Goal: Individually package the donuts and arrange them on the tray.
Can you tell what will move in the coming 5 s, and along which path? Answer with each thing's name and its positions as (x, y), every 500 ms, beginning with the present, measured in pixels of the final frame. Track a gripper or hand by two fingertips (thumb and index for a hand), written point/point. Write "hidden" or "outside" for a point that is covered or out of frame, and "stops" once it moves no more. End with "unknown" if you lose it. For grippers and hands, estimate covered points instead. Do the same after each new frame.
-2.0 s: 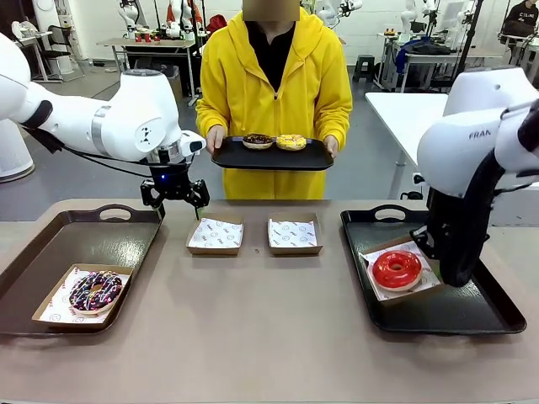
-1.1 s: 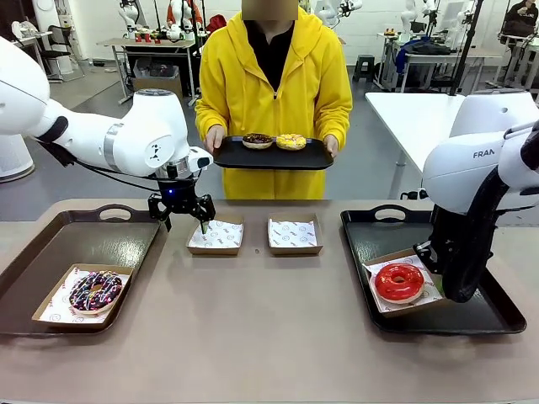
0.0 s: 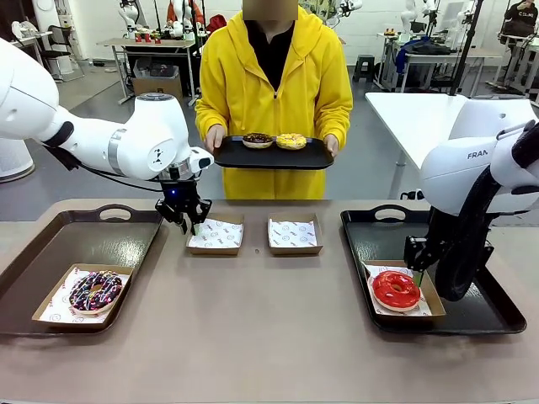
paper-lined cardboard box: (216, 235) (214, 234) (223, 213) (228, 180) (229, 168) (229, 168) (230, 169) (230, 172) (230, 170) (191, 170) (151, 170)
chocolate sprinkled donut: (258, 141) (258, 141) (258, 141) (258, 141) (258, 141) (250, 129) (242, 146) (231, 173) (235, 173) (196, 173) (158, 173)
yellow sprinkled donut: (291, 142) (291, 142) (291, 142) (291, 143) (291, 143) (291, 144) (291, 144) (291, 144) (284, 146) (278, 146) (271, 146)
small flat black serving tray: (273, 152) (272, 153) (272, 153) (272, 154) (272, 155) (271, 156) (270, 157) (271, 157) (265, 158) (259, 158) (252, 158)
hand on the left: (217, 146)/(213, 154) (217, 146)/(213, 154) (217, 147)/(212, 154) (227, 134)/(218, 144) (251, 140)/(259, 141) (253, 131)/(266, 130) (253, 142)/(261, 144) (254, 162)/(242, 173) (207, 141)/(205, 151) (201, 146)/(198, 155) (195, 152)/(191, 159)
hand on the right: (329, 151)/(332, 157) (329, 151)/(332, 158) (329, 151)/(332, 158) (328, 152)/(331, 160) (327, 152)/(330, 161) (327, 154)/(329, 162) (326, 154)/(329, 162) (327, 154)/(329, 162) (321, 157)/(324, 164) (315, 155)/(318, 163) (309, 154)/(312, 161)
robot's left gripper: (193, 233)/(189, 233) (192, 231)/(192, 231) (199, 214)/(199, 214) (202, 165)/(202, 165) (203, 165)/(203, 165) (203, 165)/(203, 165) (203, 165)/(203, 165) (203, 165)/(203, 165) (203, 165)/(203, 165) (202, 165)/(202, 165) (144, 148)/(144, 148)
robot's right gripper: (457, 285)/(414, 282) (460, 284)/(413, 281) (472, 273)/(427, 258) outside outside outside outside outside outside outside (474, 171)/(461, 133)

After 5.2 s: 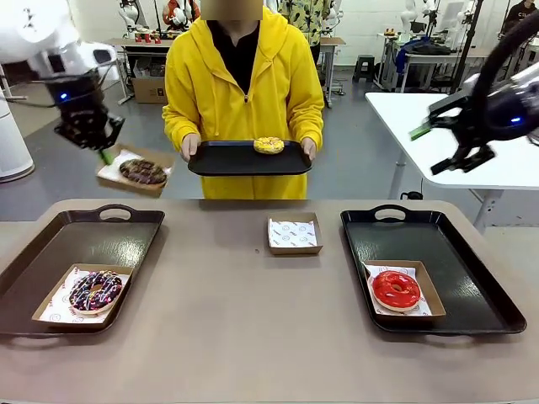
paper-lined cardboard box: (136, 170) (113, 189) (105, 197) (106, 197) (107, 197) (109, 206) (111, 215) (113, 220) (115, 224) (117, 228) (119, 231)
chocolate sprinkled donut: (142, 173) (121, 194) (113, 202) (114, 202) (114, 203) (116, 211) (118, 221) (119, 226) (121, 229) (123, 232) (125, 234)
yellow sprinkled donut: (269, 146) (277, 146) (285, 146) (288, 145) (288, 143) stops
small flat black serving tray: (249, 157) (258, 157) (266, 157) (269, 156) (268, 155) (267, 154) stops
hand on the left: (193, 154)/(189, 161) (202, 153)/(198, 160) (210, 151)/(206, 159) (213, 150)/(209, 157) (213, 148)/(209, 156) (213, 147)/(208, 155) stops
hand on the right: (307, 153)/(310, 161) (316, 154)/(319, 161) (323, 155)/(327, 162) (325, 154)/(329, 162) (325, 153)/(328, 161) (324, 152)/(327, 160) stops
robot's left gripper: (113, 161)/(112, 161) (76, 189)/(75, 189) (80, 189)/(79, 189) (80, 189)/(80, 189) (80, 189)/(80, 189) (85, 196)/(85, 196) (89, 210)/(89, 210) (90, 212)/(90, 212) (90, 212)/(90, 212) (90, 220)/(90, 220) (95, 224)/(95, 224)
robot's right gripper: (434, 171)/(414, 139) (401, 197)/(376, 173) (403, 196)/(377, 172) (399, 200)/(367, 184) (363, 202)/(327, 201) (351, 214)/(318, 214) (340, 222)/(308, 224) (336, 225)/(305, 227) (337, 227)/(305, 228) (334, 231)/(303, 232) (333, 231)/(302, 232)

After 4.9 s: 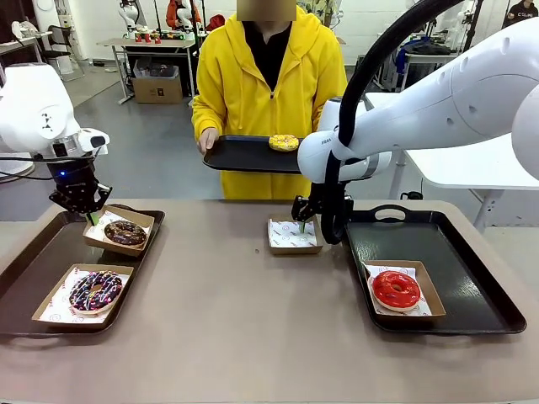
paper-lined cardboard box: (295, 234) (295, 234) (295, 234) (296, 235) (293, 222) (286, 191) (278, 176) stops
yellow sprinkled donut: (284, 143) (284, 143) (284, 143) (284, 143) (284, 143) (285, 143) (283, 143) (283, 144) (269, 138) (270, 168) (273, 176)
hand on the left: (209, 148)/(205, 155) (209, 148)/(205, 155) (209, 148)/(205, 155) (209, 149)/(205, 156) (209, 149)/(205, 155) (210, 148)/(206, 155) (240, 129)/(231, 144) (275, 140)/(280, 141) (273, 137)/(283, 139) (282, 164)/(290, 171) (234, 158)/(235, 172)
robot's left gripper: (94, 224)/(94, 224) (111, 219)/(81, 220) (110, 219)/(79, 218) (112, 218)/(76, 218) (115, 208)/(81, 212) (51, 164)/(37, 189) outside outside stops
robot's right gripper: (333, 231)/(302, 231) (324, 234)/(307, 234) (321, 234)/(308, 234) (314, 233)/(313, 233) (312, 231)/(311, 231) (311, 191)/(310, 191) (303, 173)/(302, 173) (302, 178)/(301, 178) stops

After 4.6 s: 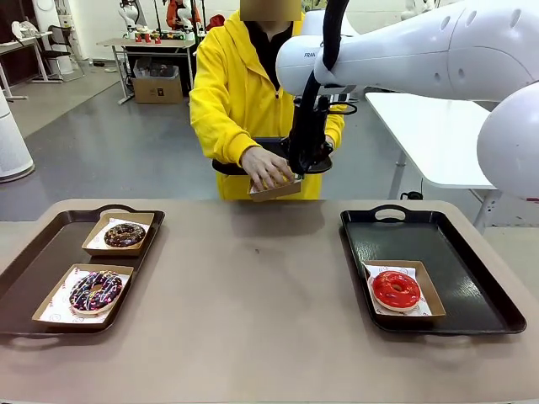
paper-lined cardboard box: (275, 181) (275, 179) (324, 161) (387, 162) (403, 183) (395, 203) (399, 212) (411, 214) (418, 229) (419, 233) (419, 234)
yellow sprinkled donut: (271, 176) (273, 177) (317, 160) (377, 163) (393, 184) (385, 203) (390, 212) (403, 214) (409, 229) (410, 233) (410, 234)
small flat black serving tray: (272, 156) (260, 157) (248, 157) (243, 157) (263, 154) (296, 148) (331, 140) (367, 129) (397, 127) (420, 135) (441, 144)
hand on the left: (285, 171)/(292, 179) (222, 155)/(221, 170) (191, 150)/(187, 160) (187, 151)/(182, 157) (209, 151)/(205, 158) (247, 150)/(246, 159) (301, 147)/(300, 155) (367, 142)/(363, 149) (415, 141)/(411, 150) (437, 150)/(439, 158) (455, 160)/(463, 168)
hand on the right: (327, 148)/(329, 156) (317, 151)/(320, 159) (306, 153)/(310, 161) (301, 153)/(305, 161) (317, 147)/(318, 154) (343, 138)/(338, 142) (361, 126)/(353, 129) (374, 112)/(363, 116) (393, 109)/(383, 114) (409, 116)/(401, 121) (424, 124)/(418, 129)
robot's right gripper: (301, 178)/(301, 177) (301, 178)/(301, 178) (334, 152)/(333, 152) (423, 148)/(422, 148) (420, 184)/(420, 184) (413, 208)/(412, 208) (413, 207)/(412, 207) (427, 209)/(426, 209) (442, 226)/(441, 226) (452, 228)/(423, 226) (448, 226)/(425, 225)

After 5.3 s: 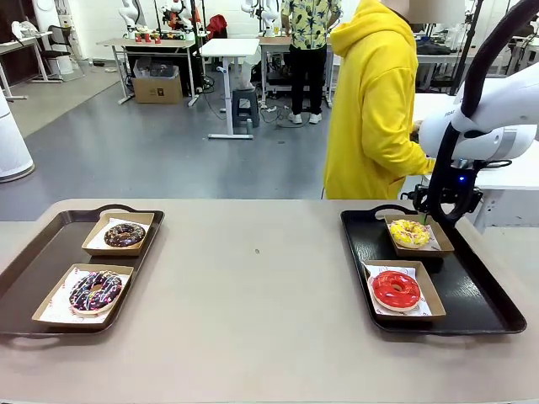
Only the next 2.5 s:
robot's right gripper: (453, 225)/(421, 223) (460, 209)/(422, 206) (491, 185)/(469, 158) outside outside outside

